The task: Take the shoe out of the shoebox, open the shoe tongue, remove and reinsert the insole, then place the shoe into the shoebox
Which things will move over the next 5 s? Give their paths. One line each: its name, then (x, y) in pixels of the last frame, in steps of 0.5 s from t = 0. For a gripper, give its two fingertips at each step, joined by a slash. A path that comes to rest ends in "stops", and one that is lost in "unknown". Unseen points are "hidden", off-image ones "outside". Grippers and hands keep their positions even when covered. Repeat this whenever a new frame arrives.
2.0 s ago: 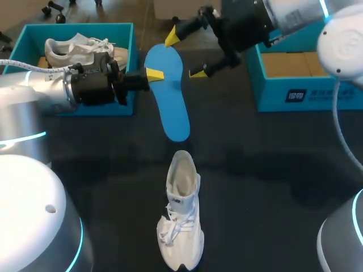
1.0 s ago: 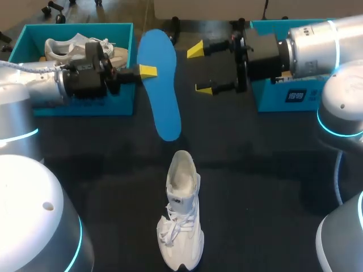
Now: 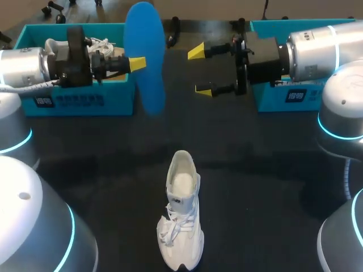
black and blue insole: (146, 56) (147, 60) (150, 70) (151, 79) (153, 82) (156, 85) (159, 86) (165, 83) (168, 81) stops
robot's left gripper: (145, 60)/(145, 61) (146, 65)/(146, 67) (146, 74)/(146, 76) (149, 78)/(148, 80) (149, 83)/(149, 85) (155, 81)/(155, 83) (154, 80)/(154, 81) (162, 79)/(162, 81) (166, 78)/(166, 80) stops
robot's right gripper: (188, 58)/(195, 87) (188, 58)/(195, 87) (188, 58)/(195, 87) (188, 58)/(195, 87) (188, 58)/(195, 87) (188, 58)/(195, 87) (188, 58)/(194, 87) (181, 68)/(186, 96) (168, 78)/(173, 97) (166, 82)/(169, 91) (168, 86)/(170, 93)

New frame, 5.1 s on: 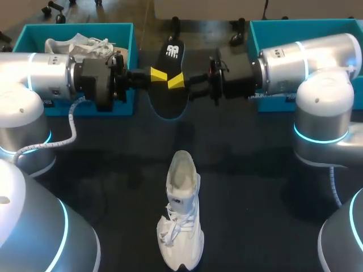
black and blue insole: (169, 82) (169, 83) (170, 83) (170, 83) (172, 85) (176, 86) (182, 84) (188, 80) (190, 78) stops
robot's left gripper: (167, 78)/(167, 80) (167, 79)/(167, 81) (167, 79)/(167, 81) (167, 79)/(167, 81) (168, 80)/(168, 84) (154, 78)/(149, 104) (159, 88)/(143, 117) (143, 98)/(133, 132) (148, 106)/(137, 139) (152, 130)/(142, 160) (154, 135)/(144, 164)
robot's right gripper: (168, 87)/(170, 93) (168, 88)/(169, 93) (168, 89)/(169, 94) (168, 90)/(169, 93) (169, 91)/(169, 92) (177, 95)/(177, 95) (179, 94)/(180, 95) (188, 91)/(188, 91) (189, 92)/(189, 93) (188, 98)/(188, 98) (191, 98)/(192, 99)

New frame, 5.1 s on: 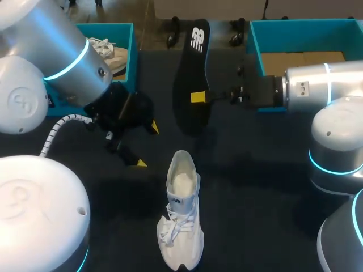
black and blue insole: (192, 81) (189, 87) (188, 94) (187, 98) (187, 103) (184, 110) (181, 114) (183, 116) (184, 117) (183, 119) (182, 122)
robot's left gripper: (154, 135)/(144, 164) (149, 145)/(140, 173) (144, 161)/(136, 188) (144, 161)/(136, 188) (143, 165)/(137, 192) (143, 173)/(136, 199) (150, 170)/(145, 197) (157, 166)/(153, 193) (160, 166)/(157, 192) stops
robot's right gripper: (192, 99)/(192, 99) (188, 106)/(189, 105) (186, 112)/(186, 112) (187, 112)/(187, 112) (187, 120)/(187, 120) (183, 128)/(184, 128) (180, 133)/(180, 133) (182, 135)/(182, 134) (183, 136)/(183, 135) (181, 137)/(182, 136) (179, 141)/(180, 140)

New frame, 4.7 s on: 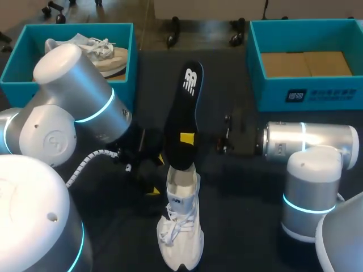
black and blue insole: (183, 119) (181, 123) (181, 126) (182, 128) (182, 130) (181, 133) (182, 138) (182, 143) (182, 150) (181, 157) (181, 161)
robot's right gripper: (181, 137)/(181, 137) (178, 142)/(179, 142) (177, 146)/(177, 146) (180, 148)/(180, 147) (179, 150)/(179, 149) (178, 153)/(178, 152) (181, 157)/(181, 157) (182, 162)/(182, 162) (182, 173)/(182, 173) (181, 181)/(181, 181) (179, 180)/(181, 174)

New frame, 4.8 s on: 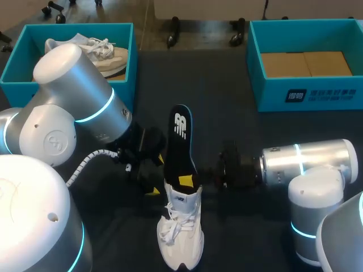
black and blue insole: (181, 162) (182, 161) (182, 161) (183, 167) (184, 175) (181, 177) (181, 177) (182, 179) (182, 186) (182, 190) (182, 189)
robot's right gripper: (179, 181)/(181, 178) (179, 173)/(181, 167) (177, 163)/(179, 160) (179, 171)/(179, 171) (182, 181)/(182, 180) (177, 177)/(180, 173) (178, 167)/(180, 165) (177, 167)/(178, 167) (178, 175)/(178, 175) (178, 176)/(180, 175) (178, 170)/(181, 166)

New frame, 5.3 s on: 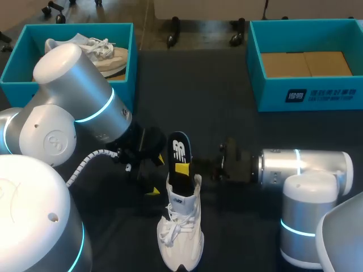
black and blue insole: (182, 189) (181, 196) (181, 200) (181, 199) (181, 201) (182, 206) (182, 207) (181, 209) stops
robot's right gripper: (176, 168)/(178, 164) (176, 174)/(177, 174) (175, 179)/(176, 178) (174, 170)/(178, 165) (176, 168)/(177, 168) (177, 179)/(178, 179) (176, 174)/(180, 169) (179, 171)/(179, 170) (177, 177)/(178, 176) (177, 171)/(181, 166) (178, 171)/(178, 171)

